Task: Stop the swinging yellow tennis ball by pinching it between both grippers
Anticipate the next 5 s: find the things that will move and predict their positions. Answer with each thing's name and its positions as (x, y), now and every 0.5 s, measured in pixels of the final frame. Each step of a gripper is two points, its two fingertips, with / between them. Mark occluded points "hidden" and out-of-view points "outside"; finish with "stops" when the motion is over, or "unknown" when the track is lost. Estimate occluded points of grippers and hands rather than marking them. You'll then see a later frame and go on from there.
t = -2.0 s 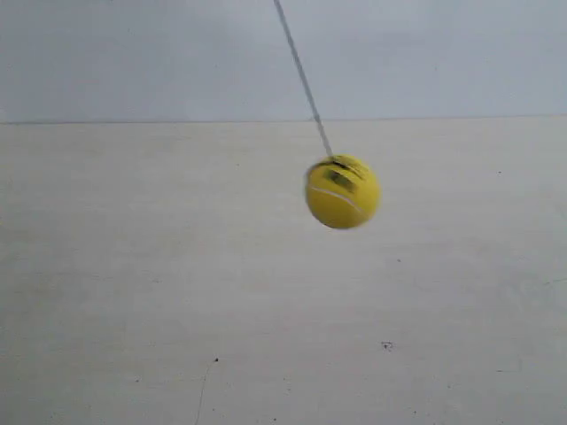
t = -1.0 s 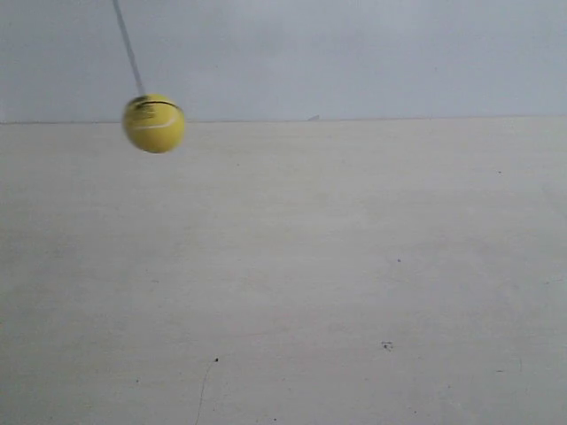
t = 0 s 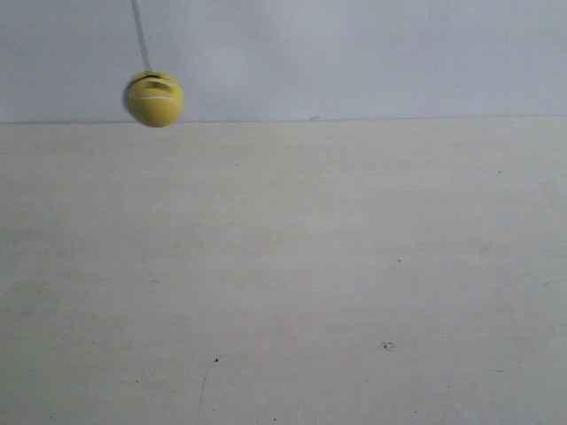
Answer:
yellow tennis ball: (154, 99) (288, 238) (73, 199) (226, 120) (217, 243) (144, 185) (272, 154) (258, 165) (243, 176) (263, 176) (206, 192)
robot's left gripper: outside outside outside (75, 93)/(79, 95) (110, 115)/(113, 118) (141, 140)/(143, 143) (174, 173)/(175, 176) (180, 170)/(181, 172) (182, 163)/(183, 166) (199, 194)/(200, 197) (207, 173)/(208, 176)
robot's right gripper: outside outside outside (542, 22)/(542, 22) (513, 56)/(513, 56) (454, 112)/(454, 112) (410, 162)/(410, 162) (392, 149)/(392, 149) (364, 155)/(364, 155) (350, 159)/(350, 159) (291, 168)/(291, 168)

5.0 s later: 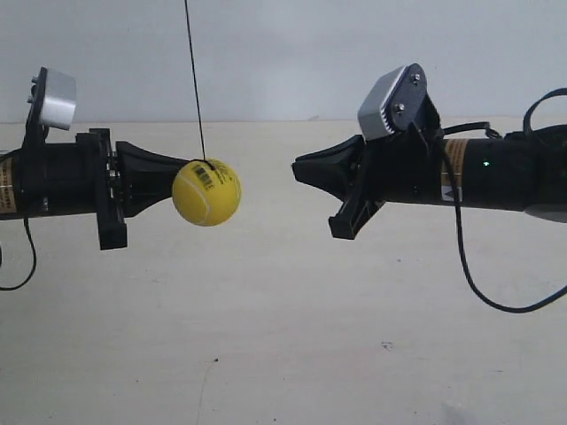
yellow tennis ball: (206, 192) (258, 194) (258, 183) (252, 188) (245, 212) (255, 208) (257, 199) (261, 197) (256, 202) (265, 190) (254, 203)
robot's left gripper: (207, 173)/(208, 176) (222, 181)/(223, 184) (223, 183)/(224, 186) (224, 181)/(225, 184) (225, 184)/(225, 187) (224, 186)/(225, 189) (223, 190)/(224, 193) (224, 198)/(225, 201) (229, 197)/(229, 200) stops
robot's right gripper: (291, 168)/(291, 168) (285, 170)/(285, 170) (279, 172)/(279, 172) (271, 180)/(271, 180) (273, 181)/(273, 181) (268, 179)/(268, 179) (268, 183)/(268, 183) (276, 202)/(276, 202) (267, 201)/(267, 201) (321, 185)/(321, 185) (294, 184)/(294, 184)

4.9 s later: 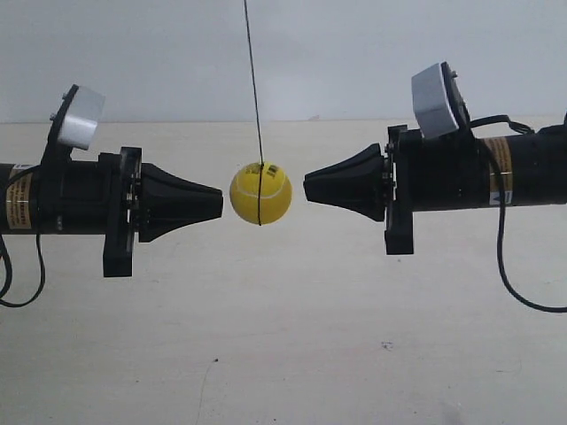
yellow tennis ball: (260, 193) (228, 241) (260, 228) (252, 229) (256, 205) (260, 194) (265, 192) (264, 196) (242, 238) (259, 226) (267, 215)
robot's left gripper: (229, 201)/(230, 204) (229, 194)/(230, 197) (229, 201)/(229, 204) (229, 205)/(229, 209) (229, 205)/(229, 208) (244, 201)/(245, 204) (243, 199)/(244, 202) (240, 202)/(241, 204) (200, 180)/(202, 183) (156, 168)/(157, 171) (67, 87)/(70, 90)
robot's right gripper: (301, 187)/(301, 187) (296, 180)/(296, 180) (296, 192)/(296, 192) (296, 200)/(296, 200) (294, 199)/(294, 199) (291, 205)/(291, 205) (291, 203)/(291, 203) (293, 203)/(293, 203) (339, 177)/(339, 177) (353, 176)/(353, 176) (434, 122)/(434, 122)

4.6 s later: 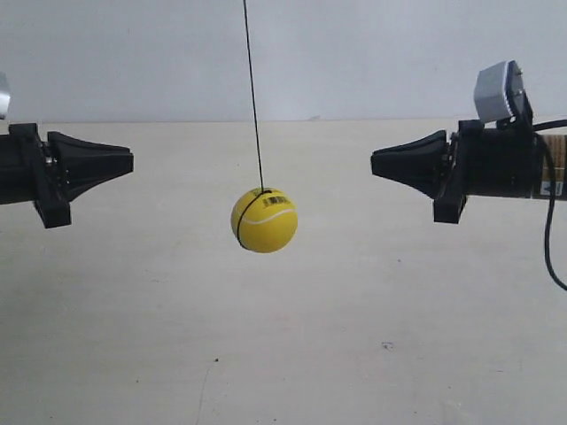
yellow tennis ball: (264, 220) (268, 214) (272, 208) (269, 211) (254, 231) (265, 220) (251, 221) (251, 225) (259, 223) (249, 222) (250, 216)
robot's left gripper: (137, 157)/(139, 159) (52, 68)/(54, 70) outside (48, 63)/(51, 65) (92, 120)/(94, 122) (128, 151)/(130, 153) (178, 180)/(179, 182) (190, 190)/(191, 193) (207, 210)/(208, 212) (214, 223)/(215, 226) (230, 213)/(231, 216)
robot's right gripper: (369, 162)/(369, 162) (443, 112)/(443, 112) (477, 53)/(477, 53) (453, 83)/(453, 83) (399, 136)/(399, 136) (370, 175)/(370, 175) (335, 193)/(335, 193) (310, 210)/(310, 210) (306, 210)/(306, 210) (273, 219)/(273, 219) (276, 213)/(276, 213)

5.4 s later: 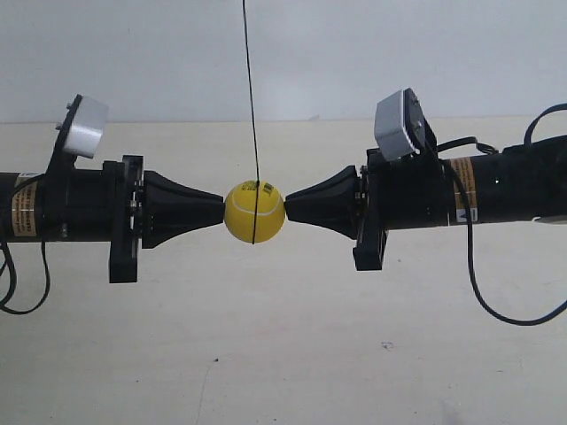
yellow tennis ball: (254, 212) (254, 212) (253, 212) (256, 224) (259, 233) (259, 232) (254, 238) (259, 261) (246, 258) (247, 258) (245, 268)
robot's left gripper: (233, 207)/(233, 210) (232, 208)/(233, 211) (231, 209)/(232, 212) (231, 210)/(232, 213) (202, 204)/(203, 206) (201, 205)/(202, 208) (201, 207)/(202, 210) (174, 197)/(175, 199) (126, 169)/(127, 171) (38, 22)/(40, 25) outside
robot's right gripper: (278, 209)/(278, 209) (278, 209)/(278, 209) (278, 208)/(278, 208) (282, 211)/(282, 211) (283, 211)/(283, 211) (283, 213)/(283, 213) (283, 216)/(283, 216) (294, 221)/(294, 221) (390, 143)/(390, 143) (488, 52)/(488, 52) outside

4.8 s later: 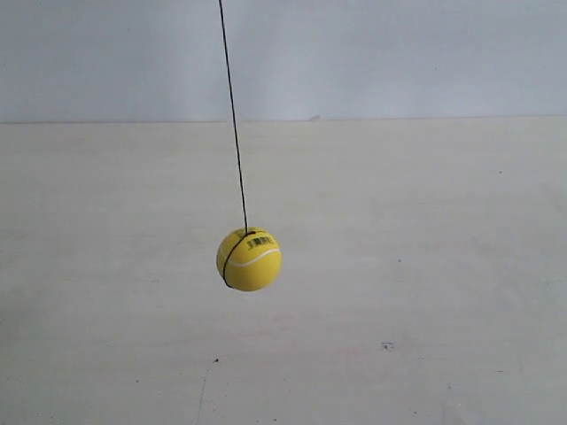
yellow tennis ball: (249, 259) (240, 282) (232, 261) (233, 264) (237, 281) (230, 260) (231, 271) (232, 280) (240, 271) (243, 288) (241, 275)

